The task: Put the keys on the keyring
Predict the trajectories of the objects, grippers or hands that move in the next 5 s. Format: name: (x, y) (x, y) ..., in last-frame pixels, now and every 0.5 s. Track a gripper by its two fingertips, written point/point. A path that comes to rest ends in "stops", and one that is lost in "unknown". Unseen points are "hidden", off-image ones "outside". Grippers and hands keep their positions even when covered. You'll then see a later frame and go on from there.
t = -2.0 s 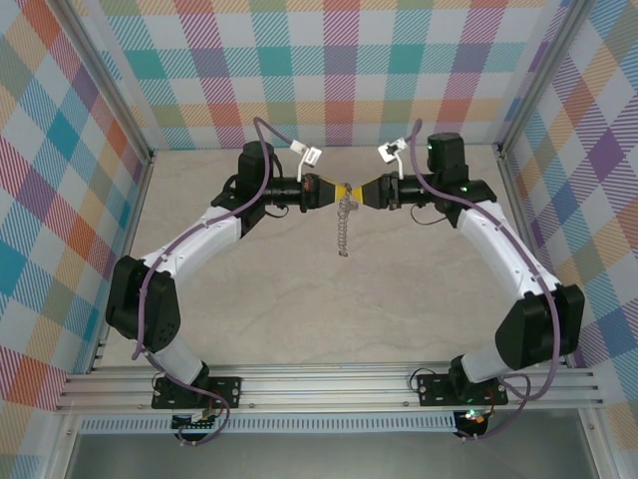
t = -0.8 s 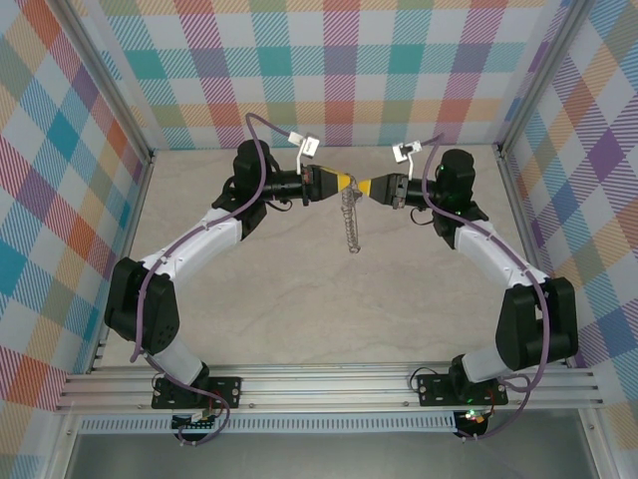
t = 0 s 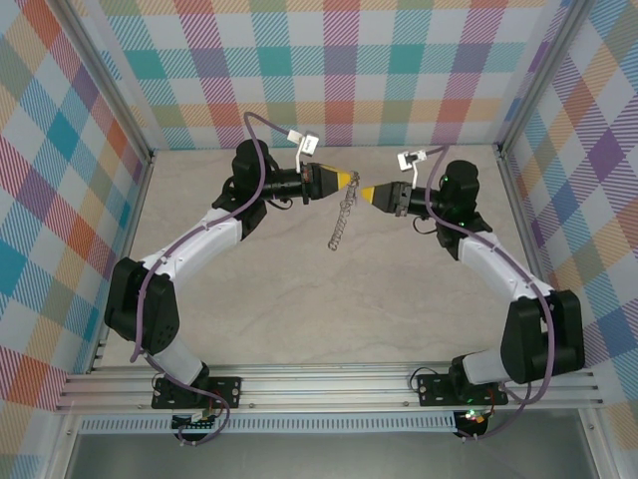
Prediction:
robot's right gripper: (362, 192)/(364, 191) (363, 197)/(369, 195) (351, 201)/(359, 198) (346, 201)/(346, 200) (336, 203)/(336, 203) (333, 207)/(335, 206) (357, 205)/(364, 203) (368, 176)/(373, 178) (360, 168)/(362, 170) (352, 183)/(353, 184) (345, 187)/(345, 187)

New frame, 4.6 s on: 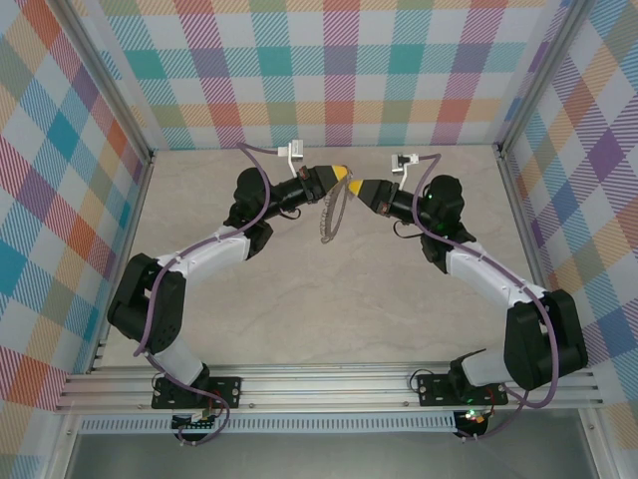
large metal keyring with small rings: (335, 207) (337, 203) (339, 200) (341, 197) (341, 197) (341, 197) (341, 196) (336, 193) (342, 194) stops
key with lilac tag: (350, 191) (349, 187) (349, 183) (348, 180) (348, 181) (349, 182) (350, 180) (349, 177) (353, 178) stops
robot's right gripper: (350, 186)/(350, 186) (343, 185)/(344, 186) (351, 182)/(352, 183) (345, 178)/(345, 178) (346, 189)/(349, 190) (373, 168)/(374, 168) (353, 171)/(354, 171) (338, 182)/(339, 182) (363, 192)/(364, 193) (374, 172)/(378, 173) (364, 162)/(365, 163)

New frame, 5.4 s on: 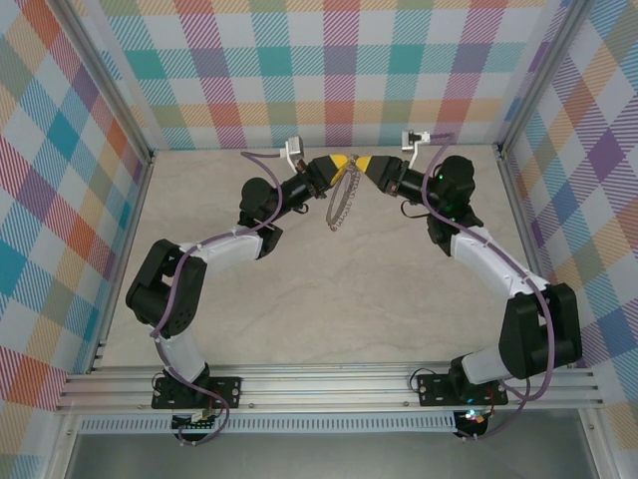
large metal keyring with small rings: (342, 194) (343, 194) (344, 196) (344, 197) (343, 203) (358, 201) (356, 208) (355, 210) (354, 209) stops
key with lilac tag: (354, 179) (353, 179) (350, 179) (350, 180) (349, 185) (358, 184) (357, 192) stops
robot's left gripper: (347, 159)/(347, 159) (347, 159)/(346, 159) (347, 159)/(347, 159) (346, 158)/(346, 158) (346, 165)/(346, 163) (327, 157)/(335, 158) (341, 172)/(342, 173) (347, 174)/(348, 175) (350, 174)/(351, 175) (355, 175)/(355, 175) (357, 175)/(357, 175)
robot's right gripper: (358, 161)/(359, 163) (355, 160)/(356, 162) (353, 160)/(354, 161) (350, 159)/(350, 159) (350, 166)/(350, 166) (359, 165)/(359, 165) (356, 176)/(356, 176) (354, 177)/(354, 177) (353, 174)/(353, 174) stops

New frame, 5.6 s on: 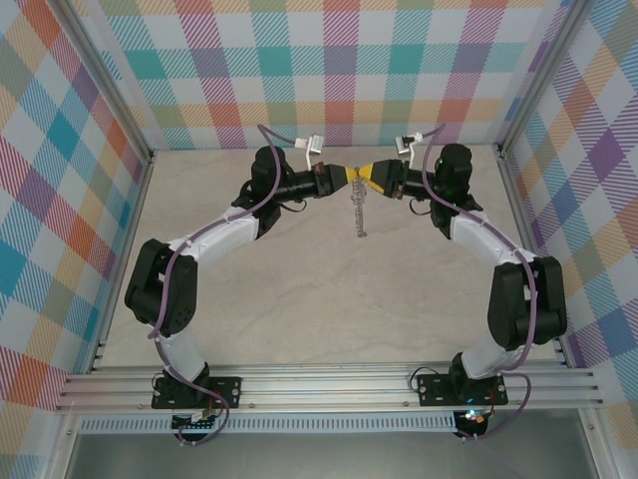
large metal keyring with small rings: (359, 203) (353, 202) (348, 201) (341, 199) (334, 197) (337, 197) (346, 197) stops
key with lilac tag: (359, 191) (356, 188) (353, 186) (348, 186) (341, 187) (343, 186) (349, 183) stops
robot's left gripper: (355, 174)/(355, 174) (355, 169)/(355, 169) (351, 168)/(351, 168) (346, 169)/(346, 169) (341, 165)/(341, 165) (344, 166)/(344, 166) (346, 163)/(346, 163) stops
robot's right gripper: (361, 172)/(362, 176) (362, 178)/(363, 180) (357, 181)/(358, 181) (348, 181)/(348, 181) (338, 174)/(338, 175) (347, 177)/(351, 180) (373, 169)/(376, 172) (363, 167)/(364, 168) (354, 170)/(355, 172) (358, 165)/(360, 167) (358, 162)/(359, 164)

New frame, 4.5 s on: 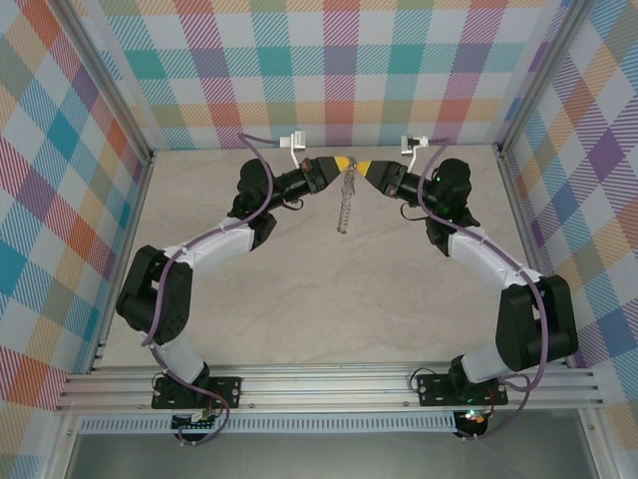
robot's left gripper: (348, 161)/(348, 161) (349, 163)/(349, 163) (349, 163)/(349, 163) (351, 160)/(351, 160) (351, 154)/(355, 154) (319, 141)/(329, 150) (326, 159)/(330, 165) (331, 157)/(333, 162) (336, 159)/(336, 163) (342, 161)/(342, 165) (344, 166)/(344, 169)

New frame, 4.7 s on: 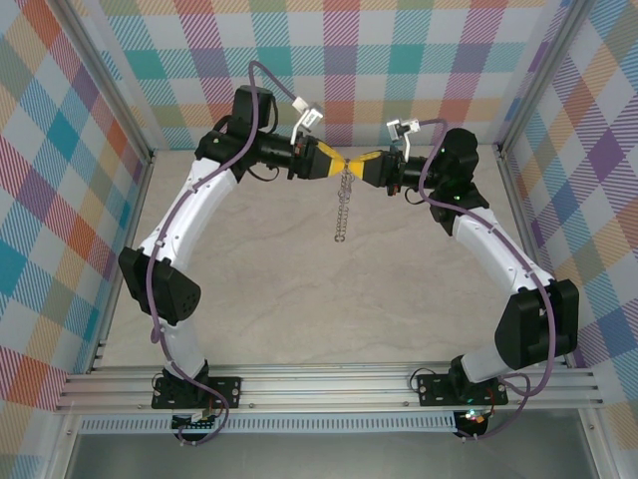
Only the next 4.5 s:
large metal keyring with small rings: (344, 202) (345, 204) (348, 194) (350, 184) (351, 177) (349, 174) (348, 177) (342, 174) (332, 170) (315, 160)
key with lilac tag: (345, 188) (346, 189) (351, 177) (355, 166) (356, 159) (354, 160) (357, 163) (351, 159) (345, 153) (344, 148)
robot's left gripper: (344, 164)/(344, 167) (347, 169)/(347, 171) (351, 166)/(351, 167) (355, 150)/(355, 150) (356, 138)/(356, 138) (359, 140)/(359, 140) (360, 140)/(360, 140) (357, 136)/(357, 136) (350, 133)/(350, 133) (348, 130)/(349, 130)
robot's right gripper: (350, 166)/(350, 165) (350, 166)/(350, 166) (351, 166)/(352, 161) (379, 156)/(385, 150) (362, 166)/(369, 158) (356, 157)/(360, 152) (356, 157)/(357, 157) (351, 153)/(352, 153) (344, 150)/(345, 149) (331, 155)/(337, 152)

